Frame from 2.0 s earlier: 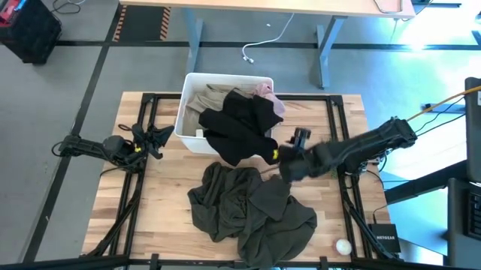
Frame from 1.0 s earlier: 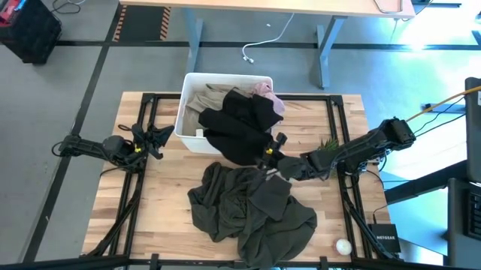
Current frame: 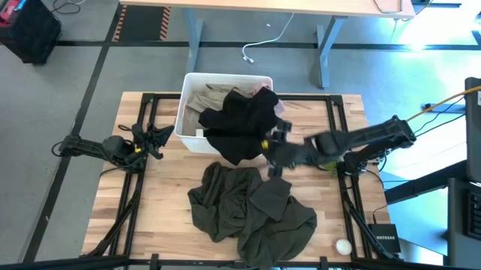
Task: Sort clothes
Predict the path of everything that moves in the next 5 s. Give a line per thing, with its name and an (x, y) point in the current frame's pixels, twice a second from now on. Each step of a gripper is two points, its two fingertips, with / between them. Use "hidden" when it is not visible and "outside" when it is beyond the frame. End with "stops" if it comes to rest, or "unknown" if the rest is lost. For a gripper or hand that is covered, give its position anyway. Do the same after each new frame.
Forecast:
black garment: (240, 124) (240, 124) (240, 124) (240, 124) (240, 124) (240, 122) (239, 119) (237, 107) (233, 113) stops
robot's right gripper: (258, 149)/(261, 138) (264, 154)/(266, 144) (261, 145)/(261, 145) (252, 143)/(252, 142) (248, 151)/(249, 141) (248, 143)/(249, 135) (246, 137)/(247, 136) (241, 89)/(241, 89) (233, 94)/(234, 93) (233, 91)/(237, 82) (271, 100)/(276, 91)

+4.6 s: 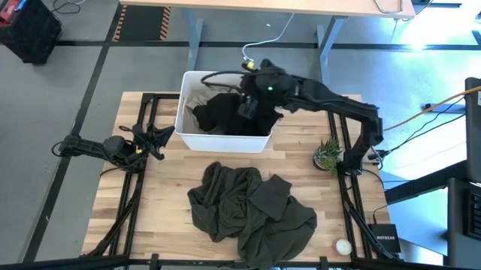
black garment: (234, 115) (234, 114) (234, 113) (231, 113) stops
dark green garment: (253, 212) (253, 212) (253, 212) (253, 212) (253, 212) (253, 212) (253, 212) (253, 212) (253, 212) (251, 209) (246, 203)
robot's right gripper: (235, 90)/(240, 79) (278, 107)/(282, 98) (276, 118)/(280, 111) (249, 113)/(253, 107) (237, 114)/(241, 108) (231, 124)/(234, 117) (238, 118)/(241, 110) (267, 195)/(266, 185) (258, 217)/(255, 199) (244, 217)/(241, 197) (240, 202)/(239, 189)

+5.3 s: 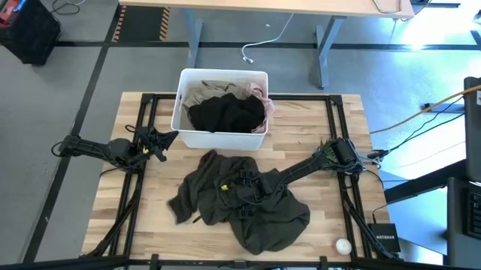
dark green garment: (242, 201) (240, 200) (234, 191) (224, 127) (220, 110) (218, 122) (218, 125) (217, 125) (216, 123) stops
robot's right gripper: (239, 198)/(240, 193) (237, 195)/(237, 190) (223, 163)/(223, 158) (239, 64)/(243, 58) (249, 22)/(254, 18) (216, 79)/(229, 64) (246, 136)/(252, 115) (263, 164)/(268, 147) (227, 172)/(233, 155) (227, 147)/(231, 141) (212, 136)/(212, 136)

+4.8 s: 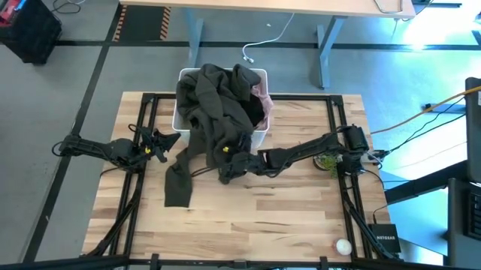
dark green garment: (214, 121) (216, 121) (218, 121) (219, 121) (220, 121) (220, 121) (220, 121) (223, 106) (227, 82) (232, 70) (237, 75)
robot's right gripper: (221, 147)/(222, 146) (216, 79)/(216, 79) (228, 75)/(231, 72) (240, 107)/(245, 95) (239, 166)/(240, 155) (242, 170)/(247, 161) (227, 154)/(232, 147) (219, 146)/(221, 144) (204, 95)/(204, 94) outside outside

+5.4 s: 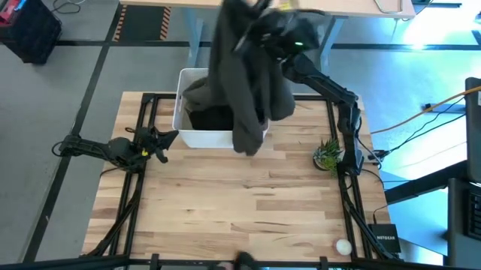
black garment: (227, 113) (227, 113) (225, 114) (220, 115) (216, 116) (214, 117) (215, 118) (219, 122) stops
dark green garment: (242, 79) (239, 88) (235, 95) (232, 100) (228, 104) stops
pink garment: (259, 110) (259, 112) (257, 114) (254, 117) (251, 120) (250, 121) (250, 121) hidden hidden hidden hidden
robot's left gripper: (178, 132)/(178, 132) (172, 122)/(172, 122) (201, 98)/(201, 98) (232, 83)/(232, 83) (211, 112)/(211, 112) (213, 116)/(213, 116) (213, 113)/(213, 113) (204, 99)/(204, 99) (209, 115)/(209, 115) (216, 127)/(216, 128) (213, 126)/(213, 126)
robot's right gripper: outside (214, 67)/(215, 64) (232, 98)/(232, 87) (259, 95)/(260, 85) (275, 107)/(277, 97) (272, 101)/(276, 92) (244, 112)/(245, 102) (259, 135)/(260, 124) (252, 156)/(255, 146) (227, 137)/(232, 127) (250, 103)/(254, 93)

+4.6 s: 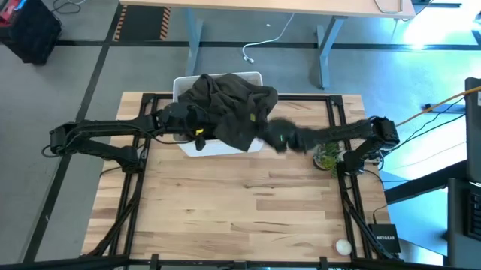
robot's left gripper: (217, 129)/(217, 129) (212, 122)/(212, 122) (212, 125)/(212, 125) (214, 127)/(214, 127) (214, 127)/(214, 127) (206, 117)/(206, 117) (197, 118)/(197, 118) (191, 126)/(191, 126) (182, 126)/(182, 126) (179, 132)/(179, 132) (182, 145)/(182, 145)
robot's right gripper: (228, 118)/(234, 108) (249, 125)/(251, 114) (251, 161)/(252, 151) (238, 154)/(242, 146) (235, 128)/(235, 128) (237, 101)/(239, 97) (252, 114)/(256, 99) (279, 135)/(281, 120) (299, 144)/(299, 132) (300, 145)/(302, 134) (297, 148)/(299, 137)

